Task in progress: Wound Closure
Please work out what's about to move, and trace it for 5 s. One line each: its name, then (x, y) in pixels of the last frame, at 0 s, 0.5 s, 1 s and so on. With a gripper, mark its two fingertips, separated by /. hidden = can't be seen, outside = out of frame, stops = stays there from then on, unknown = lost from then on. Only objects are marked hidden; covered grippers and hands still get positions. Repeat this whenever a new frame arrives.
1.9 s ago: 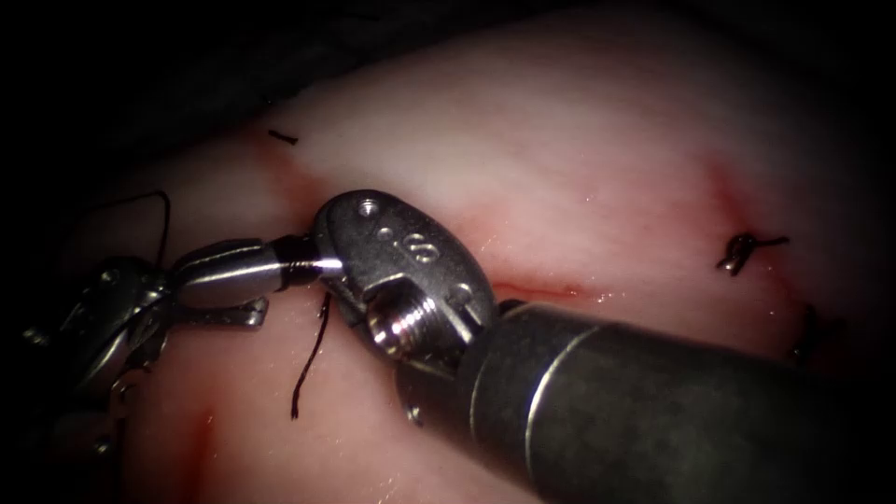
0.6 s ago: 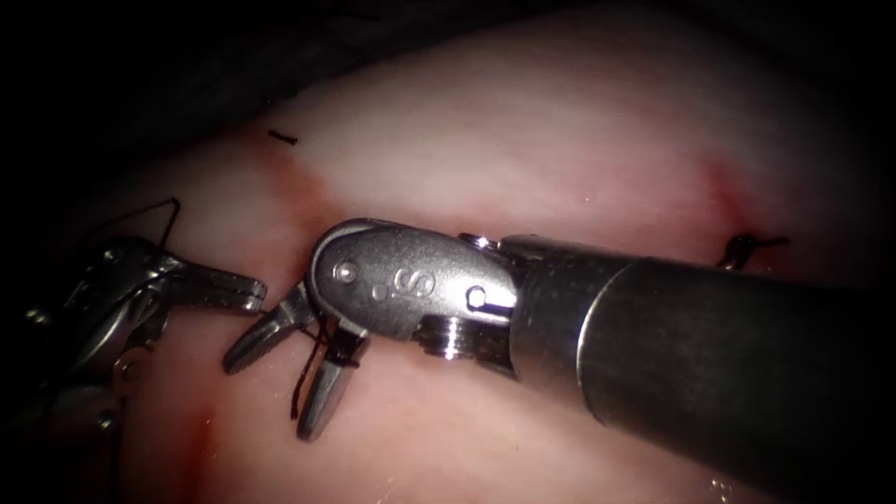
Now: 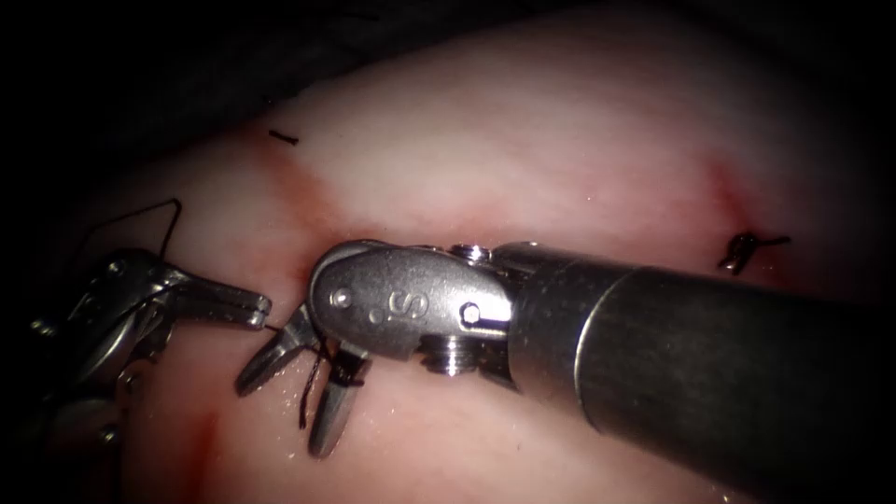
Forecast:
long black suture thread: (203, 291) (197, 295) (180, 315) (179, 345) (190, 374) (196, 384) (201, 377) (196, 362) (194, 341) (187, 311) (180, 297)
left gripper: (270, 302)/(265, 322) (263, 308)/(257, 328) (262, 358)/(255, 377) (243, 415)/(235, 432) (218, 496)/(210, 502) outside outside (266, 449)/(257, 465) (250, 308)/(239, 337) (303, 231)/(292, 256) (305, 196)/(297, 218)
right gripper: (241, 389)/(318, 454) (291, 409)/(306, 422) (283, 370)/(298, 383) (308, 303)/(322, 317) (333, 264)/(346, 277) (315, 240)/(326, 254) (317, 189)/(334, 228) (315, 119)/(347, 221) (328, 133)/(336, 218) (247, 251)/(246, 273) (198, 274)/(198, 297)

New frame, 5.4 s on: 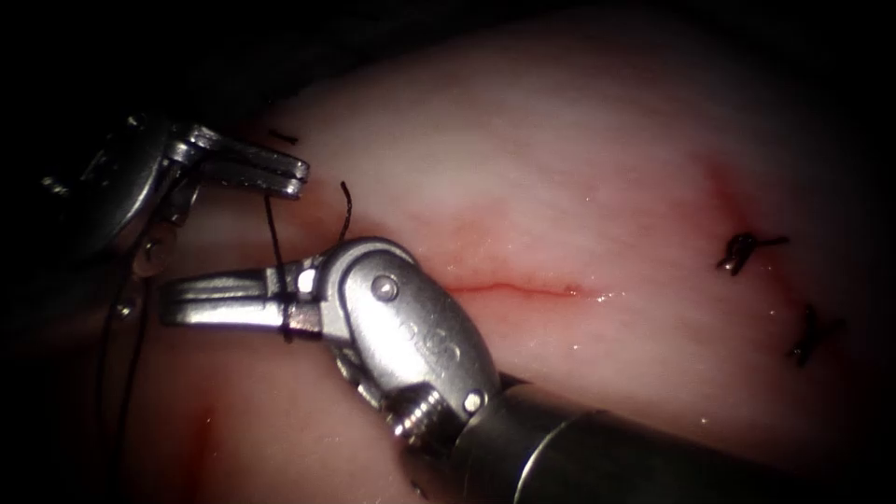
long black suture thread: (175, 287) (175, 302) (178, 316) (184, 325) (189, 325) (189, 325) (185, 325) (178, 287) (247, 286) (259, 281) (271, 277)
left gripper: (307, 169)/(300, 190) (306, 226)/(299, 245) (318, 271)/(313, 290) (335, 291)/(332, 311) (346, 287)/(343, 307) (342, 288)/(339, 308) (329, 291)/(326, 311) (284, 142)/(282, 161) (346, 63)/(345, 80) (346, 53)/(346, 70) (347, 44)/(346, 59)
right gripper: (162, 291)/(162, 315) (249, 237)/(243, 257) (307, 201)/(274, 231) (338, 189)/(280, 227) (358, 196)/(301, 223) (329, 192)/(294, 209) (307, 203)/(294, 214) (315, 229)/(303, 241) (320, 253)/(307, 264) (325, 279)/(311, 288) (330, 304)/(314, 312)

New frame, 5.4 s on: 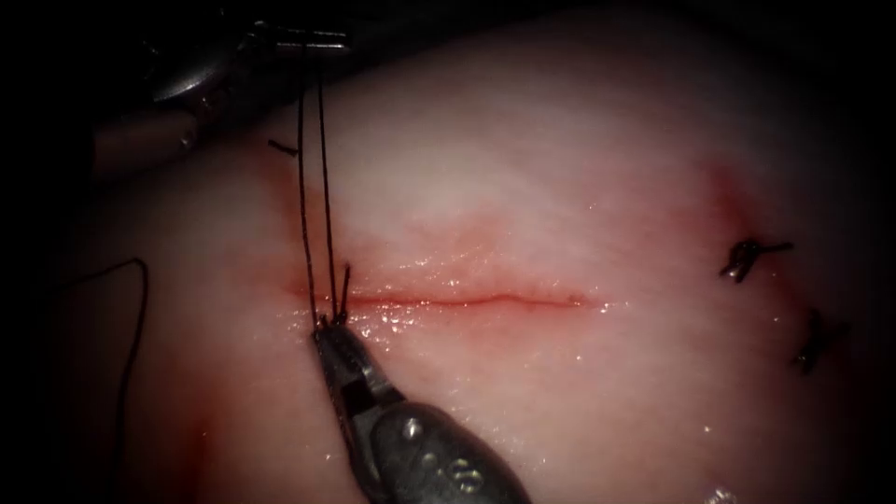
long black suture thread: (280, 273) (280, 269) (214, 287) (182, 280) (169, 289) (161, 291) (159, 284) (157, 280) (157, 281) (161, 282) (185, 336)
short black thread snippet: hidden hidden (323, 340) (322, 325) (325, 321) (319, 324) (307, 331) (308, 330) (311, 330) (317, 327) (325, 315)
left gripper: (347, 36)/(347, 50) (347, 24)/(347, 36) (318, 78)/(315, 92) (204, 94)/(192, 111) (211, 80)/(197, 98) (218, 76)/(204, 96) (223, 84)/(208, 106) (219, 94)/(203, 118) (215, 109)/(198, 134) (209, 142)/(192, 169) (289, 310)/(274, 330)
right gripper: (335, 325)/(316, 332) (332, 316)/(314, 325) (316, 319)/(251, 395) (374, 365)/(309, 477) (346, 265)/(289, 363) (311, 212)/(260, 301) (269, 221)/(222, 309) (247, 216)/(203, 300) (238, 218)/(208, 275) (297, 216)/(278, 266) (478, 176)/(449, 274)

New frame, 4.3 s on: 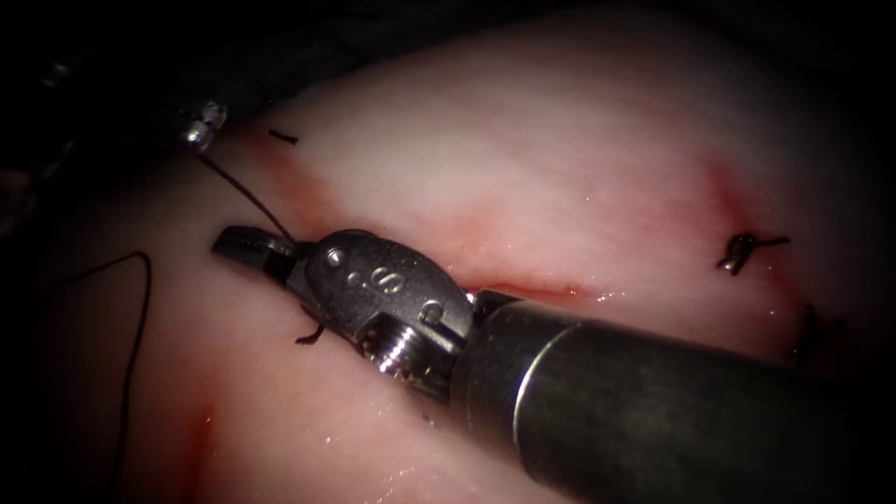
long black suture thread: (157, 283) (168, 280) (210, 420) (136, 357) stops
short black thread snippet: (312, 335) (325, 315) (325, 315) (325, 315) (325, 315) (325, 315) (325, 314) (325, 312) (319, 297) (310, 291) (301, 290)
left gripper: (218, 113)/(200, 139) (195, 185)/(179, 214) (431, 498)/(417, 502) outside outside (311, 286)/(287, 502) (324, 280)/(317, 426) (337, 274)/(347, 350) (327, 275)/(332, 309) (317, 276)/(319, 294) (307, 277)/(307, 296)
right gripper: (224, 231)/(214, 249) (406, 193)/(374, 291) (585, 150)/(561, 249) (559, 146)/(531, 242) (537, 150)/(507, 246) (515, 155)/(484, 251) (508, 163)/(477, 258) (501, 171)/(469, 266) (469, 198)/(438, 298) (395, 214)/(368, 316) (293, 224)/(271, 324)

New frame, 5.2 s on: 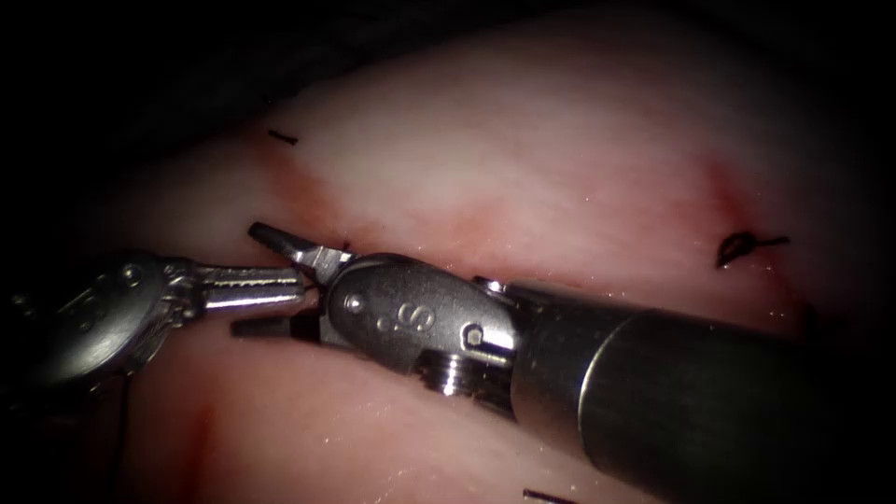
long black suture thread: (136, 357) (136, 357) (136, 357) (136, 357) (132, 362) (129, 367) (129, 366) (130, 364) (134, 374) (160, 375) (311, 352)
short black thread snippet: (297, 290) (297, 294) hidden hidden hidden (273, 197) (273, 192) (273, 187) (274, 185) (274, 185) hidden
left gripper: (302, 277)/(302, 297) (301, 279)/(302, 301) (274, 291)/(274, 314) (263, 143)/(265, 161) (251, 168)/(249, 206) (239, 193)/(232, 252) (160, 242)/(147, 293) (81, 291)/(62, 334) (87, 304)/(77, 330) (174, 297)/(170, 316) (357, 244)/(352, 265)
right gripper: (252, 228)/(232, 328) (225, 225)/(204, 329) (241, 209)/(224, 311) (427, 241)/(395, 353) (478, 250)/(446, 361) (529, 259)/(497, 368) (519, 266)/(487, 373) (509, 273)/(477, 379) (503, 293)/(471, 400) (503, 305)/(471, 413) (515, 311)/(482, 418)

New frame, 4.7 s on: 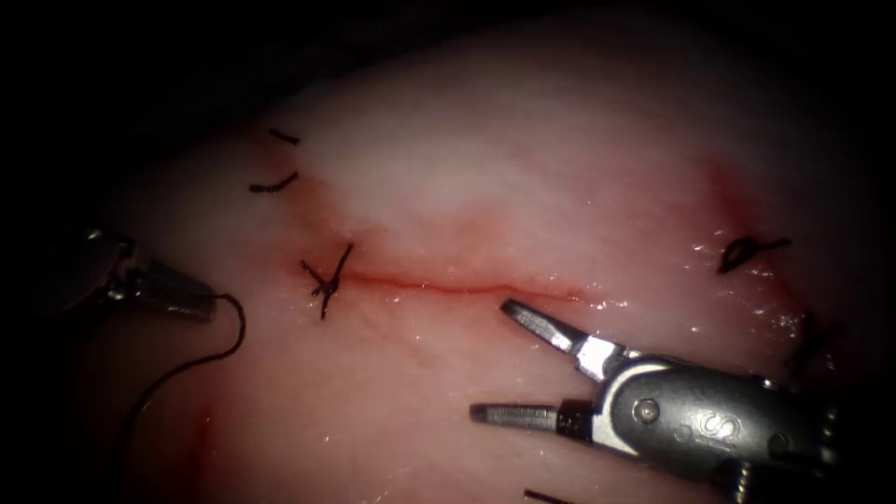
long black suture thread: (175, 371) (403, 339) (518, 328) (605, 321) (693, 315) (682, 311) (682, 312) (651, 294) (623, 252) (606, 242) (585, 232)
curved metal needle: hidden (238, 367) (306, 353) (391, 336) (476, 319) (466, 315) (468, 325) (451, 316) (445, 305) (438, 314) (437, 316)
left gripper: (216, 295)/(210, 315) (451, 209)/(447, 232) (476, 162)/(461, 231) (449, 125)/(420, 251) (421, 88)/(379, 270) (368, 274)/(336, 419) (412, 295)/(395, 389) (400, 349)/(396, 372) (396, 351)/(398, 375) (390, 361)/(393, 387) (391, 363)/(396, 398)
right gripper: (504, 305)/(472, 413) (523, 315)/(489, 421) (588, 326)/(552, 431) (666, 338)/(627, 442) (743, 350)/(701, 452) outside (805, 392)/(720, 462) (643, 308)/(556, 391) (560, 272)/(473, 329) (498, 246)/(443, 277) (456, 224)/(424, 239)

